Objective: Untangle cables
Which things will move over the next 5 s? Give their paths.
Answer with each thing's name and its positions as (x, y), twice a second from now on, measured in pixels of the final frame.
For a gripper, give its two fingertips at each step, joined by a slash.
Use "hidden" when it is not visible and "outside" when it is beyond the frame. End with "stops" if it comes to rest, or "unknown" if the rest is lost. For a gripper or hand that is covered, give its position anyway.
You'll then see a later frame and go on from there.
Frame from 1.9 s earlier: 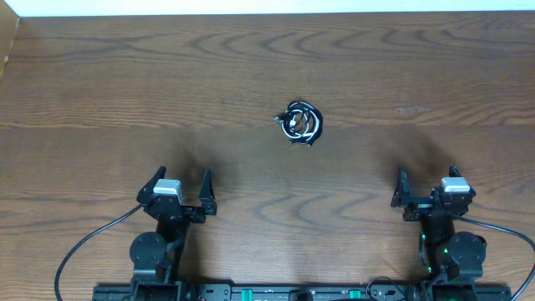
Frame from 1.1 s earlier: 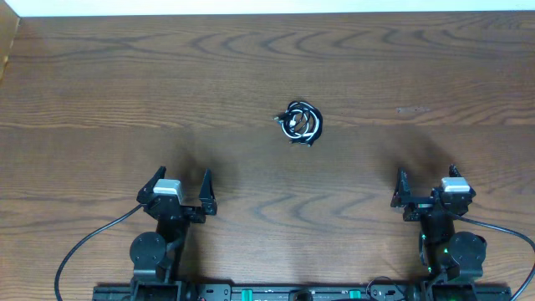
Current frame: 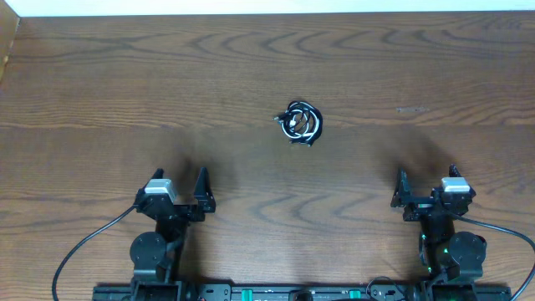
robot's left gripper: (165, 170)/(205, 170) (172, 159)/(214, 173) (177, 160)/(220, 166) (196, 156)/(234, 157) (201, 165)/(237, 162) (204, 177)/(238, 169) (207, 168)/(240, 155) (200, 158)/(235, 143) (185, 160)/(223, 145) stops
robot's right gripper: (401, 168)/(449, 167) (401, 168)/(449, 167) (396, 169)/(441, 166) (377, 182)/(398, 165) (389, 181)/(424, 156) (373, 142)/(404, 140) (324, 160)/(359, 155) (311, 140)/(348, 143) (293, 124)/(323, 128) (302, 112)/(316, 114) (308, 115)/(317, 117)

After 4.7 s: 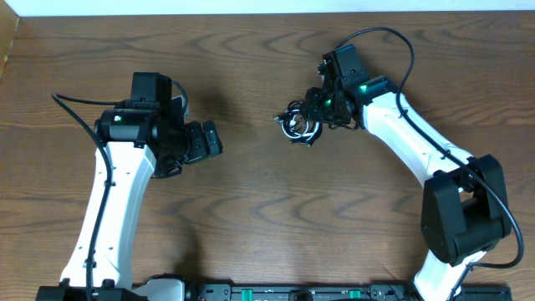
long black cable: (302, 122) (302, 122) (302, 121) (317, 112) (314, 111) (314, 111) (314, 111) (313, 110) (325, 69) (334, 80) (334, 60)
short black cable: (300, 124) (300, 124) (300, 124) (315, 119) (313, 118) (313, 118) (313, 118) (313, 118) (317, 91) (326, 112) (323, 91)
white cable: (301, 123) (301, 123) (300, 123) (313, 116) (312, 116) (312, 116) (311, 117) (311, 117) (320, 91) (328, 115) (329, 81)
robot's right gripper: (302, 110)/(316, 112) (306, 115)/(316, 117) (304, 114)/(304, 114) (310, 65)/(310, 65) (327, 80)/(349, 84) (315, 101)/(334, 103) (316, 101)/(325, 102) (315, 100)/(315, 100) (339, 23)/(339, 23) (343, 48)/(343, 48) outside

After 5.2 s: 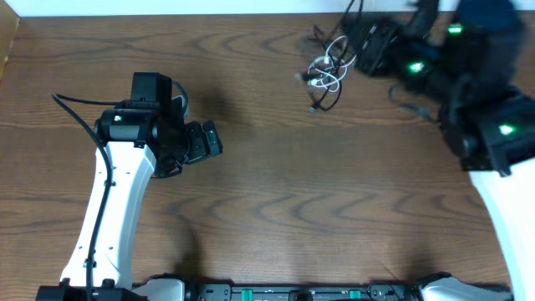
long black cable: (334, 52) (338, 59) (358, 72) (354, 100) (346, 123) (343, 146) (362, 172) (366, 177) (366, 177) (366, 180) (343, 155)
short black cable: (323, 82) (327, 94) (335, 113) (336, 115) (336, 115) (336, 115) (336, 115) (336, 115) (336, 115) (336, 115) (323, 120)
white cable: (329, 68) (334, 83) (344, 105) (344, 109) (344, 109) (344, 109) (344, 109) (344, 109) (344, 109) (344, 109) (332, 114)
robot's right gripper: (340, 36)/(340, 36) outside (393, 35)/(393, 35) outside (356, 81)/(356, 81) (364, 111)/(388, 113) (341, 115)/(373, 113) (303, 147)/(319, 142) (306, 168)/(314, 165) (313, 170)/(313, 170) (298, 72)/(298, 72)

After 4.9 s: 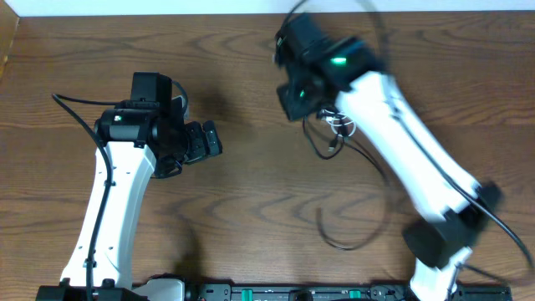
long black cable: (346, 171) (330, 94) (378, 142) (337, 149) (325, 156) (320, 162) (316, 169) (312, 177) (308, 185) stops
short black cable: (332, 116) (286, 136) stops
white cable: (341, 110) (297, 130) stops
robot's left gripper: (182, 160)/(221, 146) (182, 160)/(220, 146) (182, 160)/(220, 146) (196, 159)/(231, 142) (282, 150)/(297, 160) (310, 122)/(324, 146) (272, 123)/(303, 124) (245, 153)/(280, 137) (202, 172)/(236, 145) (186, 178)/(219, 148) (186, 178)/(219, 148)
robot's right gripper: (295, 102)/(295, 102) (387, 26)/(387, 26) (366, 53)/(366, 53) (353, 63)/(353, 63) (356, 49)/(356, 49) (319, 57)/(319, 57) (360, 51)/(393, 75) (382, 81)/(433, 96) (325, 151)/(362, 143) (322, 174)/(341, 169) (323, 177)/(339, 172)

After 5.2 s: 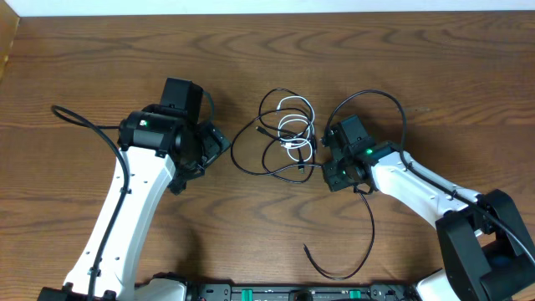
long black cable: (308, 185) (308, 185) (301, 171) (297, 154) (282, 158) (267, 164) (268, 162) (267, 164) (266, 163) (262, 149) (246, 88)
robot's left gripper: (186, 178)/(219, 148) (186, 178)/(219, 148) (187, 178)/(220, 148) (245, 144)/(273, 125) (254, 132)/(271, 106) (256, 133)/(268, 106) (258, 129)/(266, 111) (258, 125)/(264, 113) (258, 119)/(259, 116) (253, 106)/(254, 104) (230, 31)/(231, 29)
robot's right gripper: (325, 177)/(341, 172) (328, 182)/(343, 175) (331, 171)/(331, 171) (305, 128)/(305, 128) (280, 133)/(280, 133) (257, 153)/(257, 153) (261, 142)/(261, 142) (261, 142)/(261, 142) (261, 143)/(261, 143) (255, 152)/(267, 139) (258, 155)/(282, 134)

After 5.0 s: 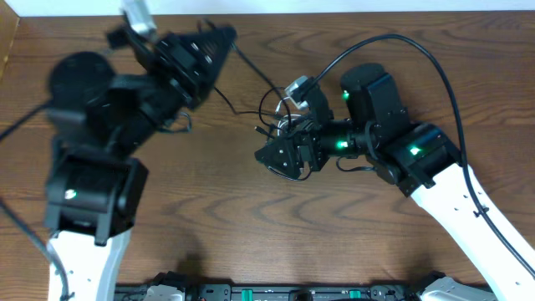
long black cable: (246, 88) (228, 44) (220, 24) (173, 41) (137, 69) (135, 90) (136, 96) (136, 97) (131, 84) (130, 73) (143, 69)
robot's left gripper: (230, 31)/(231, 29) outside outside outside (31, 92)/(59, 65) (92, 86)/(115, 64) (153, 95)/(183, 86) (163, 113)/(188, 109) (178, 109)/(182, 109) (152, 24)/(153, 24) (140, 70)/(175, 74)
robot's right gripper: (258, 155)/(282, 134) (267, 159)/(293, 140) (276, 161)/(307, 143) (283, 160)/(316, 143) (288, 165)/(323, 149) (289, 166)/(323, 150) (289, 167)/(324, 151) (288, 165)/(323, 149) (288, 165)/(323, 149) (290, 175)/(324, 160) (289, 176)/(322, 163)

